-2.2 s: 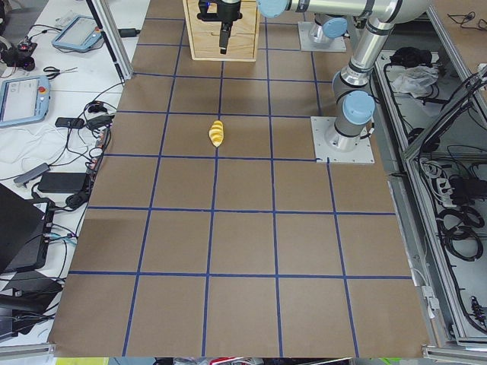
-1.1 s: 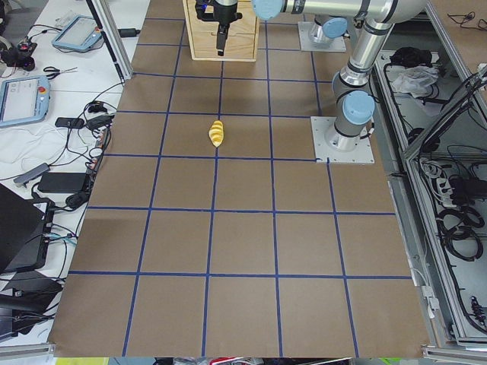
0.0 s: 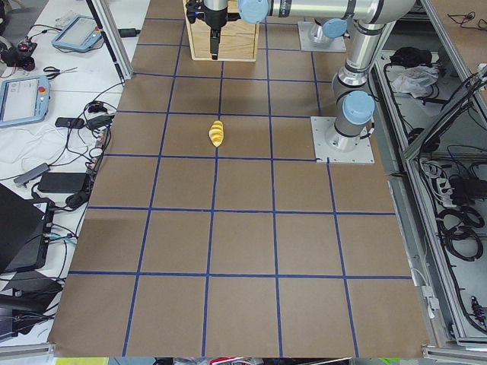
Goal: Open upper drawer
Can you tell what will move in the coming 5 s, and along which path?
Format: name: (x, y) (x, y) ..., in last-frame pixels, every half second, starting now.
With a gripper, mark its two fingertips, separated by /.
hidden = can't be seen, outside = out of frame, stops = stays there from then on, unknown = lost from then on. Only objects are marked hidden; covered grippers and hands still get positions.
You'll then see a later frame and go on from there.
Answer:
robot gripper: (215, 60)/(215, 57) (211, 55)/(211, 52) (214, 48)/(214, 45) (217, 41)/(217, 38) (219, 36)/(219, 33) (220, 36)/(220, 33) (219, 37)/(219, 34) (218, 38)/(218, 35) (217, 39)/(217, 36) stops

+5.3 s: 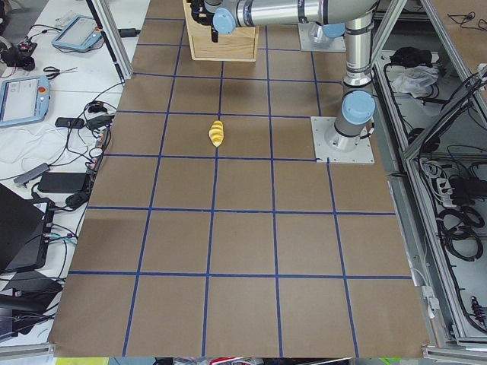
wooden upper drawer with black handle: (221, 13) (221, 16) (221, 19) (221, 22) (221, 26) (221, 30) stops
robot gripper: (215, 43)/(215, 40) (214, 47)/(213, 44) (213, 52)/(212, 49) (212, 57)/(211, 54) (211, 61)/(210, 58) (210, 65)/(210, 62) (213, 65)/(212, 62) (218, 59)/(217, 56) (223, 50)/(223, 47) (225, 46)/(225, 43) (226, 46)/(226, 43)

